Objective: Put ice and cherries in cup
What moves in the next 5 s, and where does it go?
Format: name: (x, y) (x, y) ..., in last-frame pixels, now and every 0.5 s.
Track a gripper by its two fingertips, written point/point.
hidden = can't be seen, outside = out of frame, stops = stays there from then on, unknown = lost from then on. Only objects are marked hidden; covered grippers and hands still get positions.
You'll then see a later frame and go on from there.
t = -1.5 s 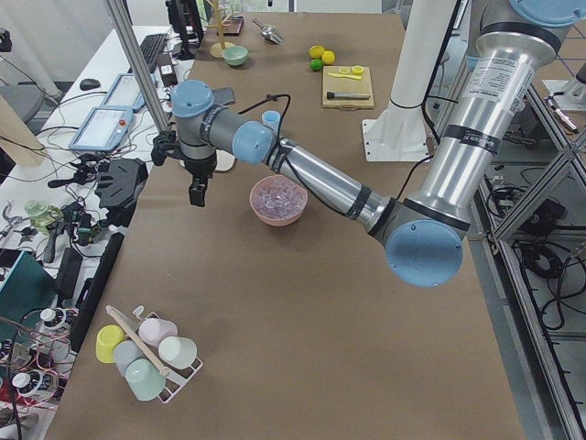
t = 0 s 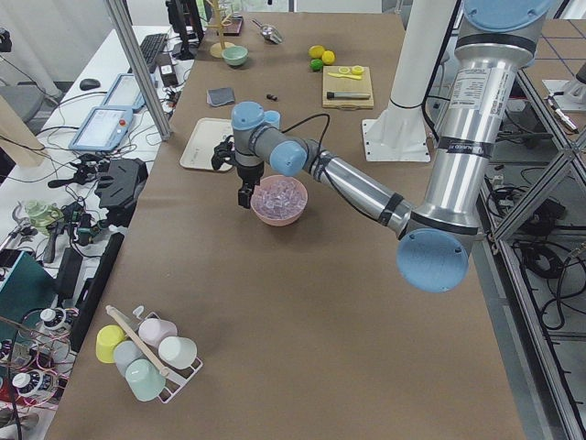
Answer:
clear ice cube: (296, 204) (296, 204) (296, 204) (296, 204) (296, 204) (296, 204) (297, 204) (297, 204) (290, 191) (278, 172) (266, 154)
robot's left gripper: (246, 207)/(255, 185) (273, 201)/(281, 183) (284, 205)/(291, 190) (288, 209)/(295, 196) (292, 209)/(298, 196) (294, 208)/(299, 197) (295, 208)/(299, 200) (295, 208)/(299, 201) (295, 205)/(297, 202) (288, 196)/(290, 192) (262, 157)/(264, 153)

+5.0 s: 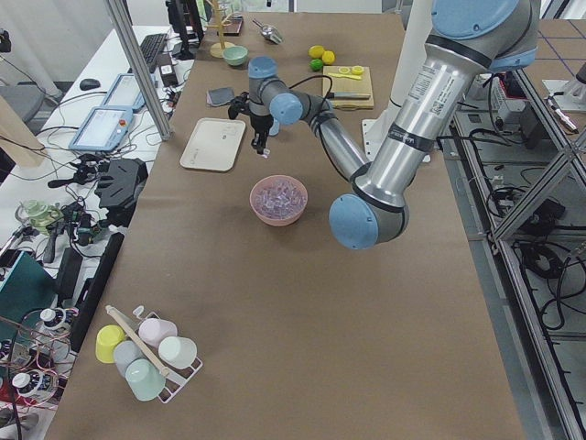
clear ice cube: (266, 153) (269, 136) (272, 118) (274, 105) hidden hidden hidden hidden hidden hidden hidden
robot's left gripper: (261, 155)/(263, 151) (254, 125)/(255, 121) (261, 113)/(262, 109) (269, 106)/(270, 102) (266, 111)/(267, 107) (268, 111)/(269, 107) (262, 120)/(265, 108) (257, 161)/(261, 146) (262, 195)/(268, 178) (266, 203)/(273, 185) (274, 212)/(280, 194)

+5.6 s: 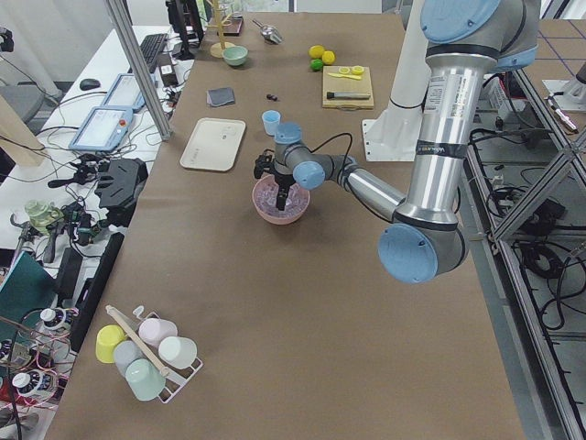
clear ice cube: (286, 205) (287, 202) (288, 198) (285, 190) (273, 171) (262, 144) (252, 104) (254, 101) (258, 111) (262, 111) (266, 111)
robot's left gripper: (281, 209)/(287, 191) (282, 208)/(287, 192) (284, 203)/(287, 194) (284, 195)/(287, 186) (264, 169)/(268, 160) (247, 117)/(250, 109) (245, 97)/(248, 90) (250, 106)/(253, 99) (255, 114)/(257, 107) (258, 113)/(261, 106) (262, 113)/(265, 106)

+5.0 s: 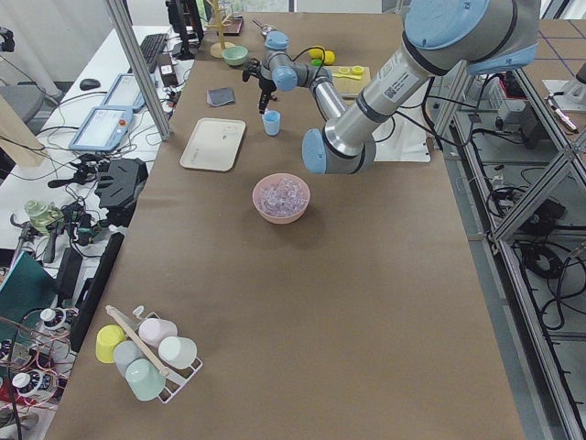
robot's left gripper: (262, 113)/(265, 107) (264, 115)/(268, 107) (257, 119)/(262, 104) (244, 145)/(251, 128) (243, 153)/(250, 135) (244, 153)/(251, 136) stops
robot's right gripper: outside outside (278, 3)/outside (269, 42)/(269, 37) (274, 78)/(274, 70) (276, 93)/(276, 83) (276, 98)/(276, 88) (274, 100)/(274, 90) (273, 98)/(273, 94) (273, 96)/(273, 95) (270, 89)/(270, 89)

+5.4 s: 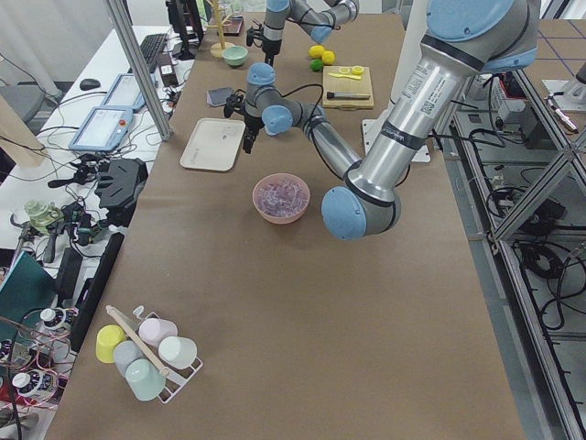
robot's left gripper: (248, 153)/(255, 136) (246, 152)/(253, 135) (246, 153)/(253, 136) (246, 152)/(253, 135) (246, 151)/(253, 134) (245, 157)/(252, 140) (229, 188)/(239, 167) (198, 278)/(217, 252) (206, 318)/(226, 288) (214, 302)/(233, 272) (220, 297)/(238, 267)
robot's right gripper: (267, 80)/(268, 79) (270, 89)/(270, 89) (271, 103)/(271, 102) (267, 108)/(267, 108) (266, 109)/(267, 104) (252, 81)/(254, 71) (247, 19)/(245, 12) outside outside (269, 3)/outside (270, 4)/outside

